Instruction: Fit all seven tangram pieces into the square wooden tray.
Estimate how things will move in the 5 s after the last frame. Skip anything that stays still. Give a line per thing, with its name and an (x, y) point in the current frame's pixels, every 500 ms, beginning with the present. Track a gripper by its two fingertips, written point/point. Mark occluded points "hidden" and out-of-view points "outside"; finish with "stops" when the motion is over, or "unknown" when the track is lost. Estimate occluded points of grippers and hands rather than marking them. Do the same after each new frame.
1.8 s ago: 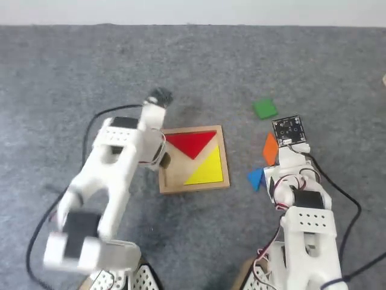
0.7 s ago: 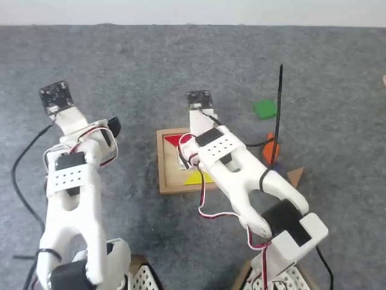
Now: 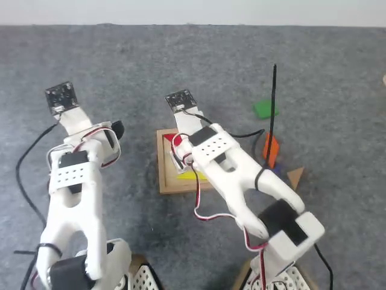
square wooden tray: (192, 159) (192, 159) (192, 159) (177, 160) (162, 162) stops
large red triangle: (191, 143) (191, 143) (191, 143) (175, 143) (159, 144) stops
large yellow triangle: (201, 166) (201, 166) (202, 166) (182, 171) (162, 175) (162, 175) (175, 172) (177, 171) (174, 170) (172, 169) (172, 168)
left gripper: (113, 138)/(120, 135) (115, 138)/(122, 135) (115, 138)/(122, 135) (115, 139)/(122, 135) (116, 139)/(122, 135) (96, 134)/(102, 130) (114, 145)/(124, 145) (119, 167)/(133, 171) (45, 169)/(53, 164) (16, 196)/(20, 188) (32, 176)/(37, 169)
right gripper: (192, 165)/(198, 162) (198, 164)/(204, 161) (204, 172)/(210, 169) (186, 176)/(191, 172) (168, 180)/(173, 176) (166, 184)/(171, 179) (185, 179)/(189, 174) (191, 179)/(196, 174) (177, 179)/(182, 175) (173, 177)/(178, 173) (172, 179)/(176, 175)

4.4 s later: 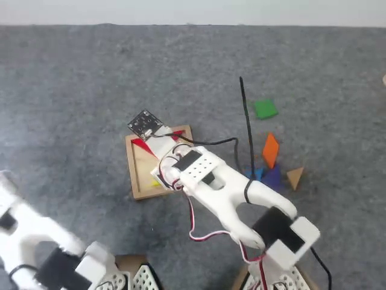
large yellow triangle: (173, 170) (172, 168) (171, 167) (171, 165) (171, 164) (171, 164) (173, 164) (174, 163) (176, 166) (179, 170) (182, 174)
left gripper: (13, 199)/(17, 192) (29, 180)/(33, 173) (45, 161)/(50, 154) (61, 142)/(66, 135) (58, 144)/(63, 138) stops
right gripper: (173, 177)/(178, 173) (172, 179)/(177, 174) (171, 181)/(175, 176) (169, 182)/(174, 178) (165, 181)/(169, 176) (161, 186)/(165, 181) (164, 183)/(167, 178) (168, 180)/(169, 175) (170, 180)/(171, 174) (173, 180)/(172, 175) (175, 181)/(174, 175)

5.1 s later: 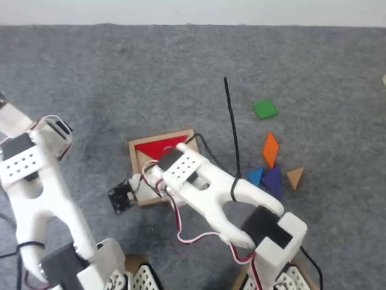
square wooden tray: (168, 167) (168, 167) (168, 167) (168, 167) (168, 167) (168, 167) (162, 168) (155, 167) (157, 169) (163, 169) (164, 169)
large yellow triangle: (182, 175) (183, 177) (184, 178) (181, 177) (174, 179) (167, 181) (158, 182) (148, 180) (149, 183) (157, 183) (159, 183)
left gripper: (60, 146)/(65, 140) (60, 146)/(65, 140) (60, 146)/(65, 140) (60, 146)/(65, 140) (60, 146)/(65, 140) (60, 146)/(65, 140) (60, 146)/(65, 140) (60, 146)/(65, 140) (96, 162)/(111, 161) (141, 182)/(159, 189) (163, 188)/(181, 197)
right gripper: (176, 181)/(174, 175) (190, 165)/(191, 160) (194, 158)/(197, 153) (194, 169)/(197, 164) (191, 177)/(194, 172) (188, 183)/(190, 177) (178, 187)/(180, 181) (171, 183)/(173, 178) (182, 181)/(184, 176) (224, 174)/(229, 170) (261, 184)/(266, 180)

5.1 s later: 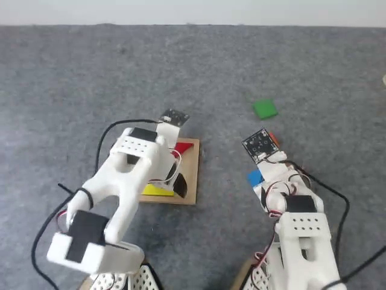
square wooden tray: (164, 169) (160, 171) (154, 175) (149, 178) (149, 178) (149, 178) (141, 184) (134, 190) (129, 210) stops
large red triangle: (167, 149) (163, 151) (159, 155) (156, 161) (156, 161) (156, 161) (150, 166) (145, 172) (141, 193) stops
large yellow triangle: (159, 183) (154, 185) (147, 189) (140, 192) (140, 192) (140, 192) (132, 196) (124, 201) (122, 220) (127, 221) (132, 219)
left gripper: (166, 188)/(184, 198) (159, 184)/(171, 190) (148, 186)/(156, 191) (131, 191)/(141, 196) (144, 197)/(159, 207) (129, 193)/(146, 203) (131, 192)/(143, 200) (132, 191)/(141, 196) (110, 214)/(117, 219) (91, 225)/(97, 231) (97, 228)/(105, 234)

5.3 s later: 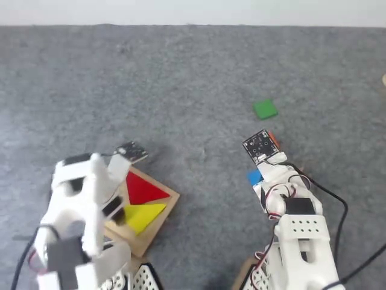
square wooden tray: (131, 208) (144, 180) (155, 157) (161, 149) (162, 149) (163, 149) (170, 149) (199, 147) stops
large red triangle: (142, 190) (150, 161) (167, 144) (177, 140) (178, 139) (179, 139) (186, 140) (217, 144) stops
large yellow triangle: (141, 216) (156, 183) (165, 164) (167, 159) (169, 158) (170, 158) (176, 158) (202, 159) stops
left gripper: (109, 219)/(119, 225) (124, 188)/(132, 193) (129, 148)/(138, 150) (133, 133)/(142, 134) (139, 140)/(148, 142) (139, 147)/(147, 150) (126, 152)/(131, 153) (150, 147)/(155, 148) (112, 133)/(117, 131) (98, 127)/(103, 124) (100, 127)/(104, 123)
right gripper: (267, 187)/(273, 182) (267, 187)/(273, 182) (267, 187)/(273, 182) (266, 187)/(272, 183) (264, 189)/(270, 184) (264, 189)/(271, 185) (270, 185)/(277, 182) (262, 183)/(268, 180) (215, 173)/(220, 168) (191, 167)/(195, 161) (195, 173)/(199, 167)

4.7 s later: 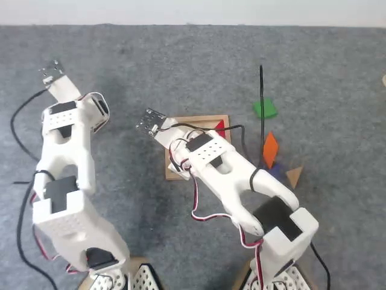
large red triangle: (217, 144) (217, 144) (217, 144) (217, 144) (217, 144) (220, 145) (221, 146) (221, 146) (221, 146) (222, 147) (222, 150)
large yellow triangle: (202, 159) (202, 159) (199, 156) (196, 152) (193, 149) (189, 145) (189, 145) (190, 148) (192, 153) (194, 159) (196, 166)
right gripper: (187, 167)/(192, 161) (200, 176)/(204, 170) (195, 170)/(199, 164) (189, 163)/(194, 158) (188, 158)/(193, 153) (191, 154)/(196, 150) (185, 148)/(191, 143) (180, 149)/(186, 145) (180, 151)/(186, 147) (181, 155)/(187, 151) (183, 159)/(189, 155)

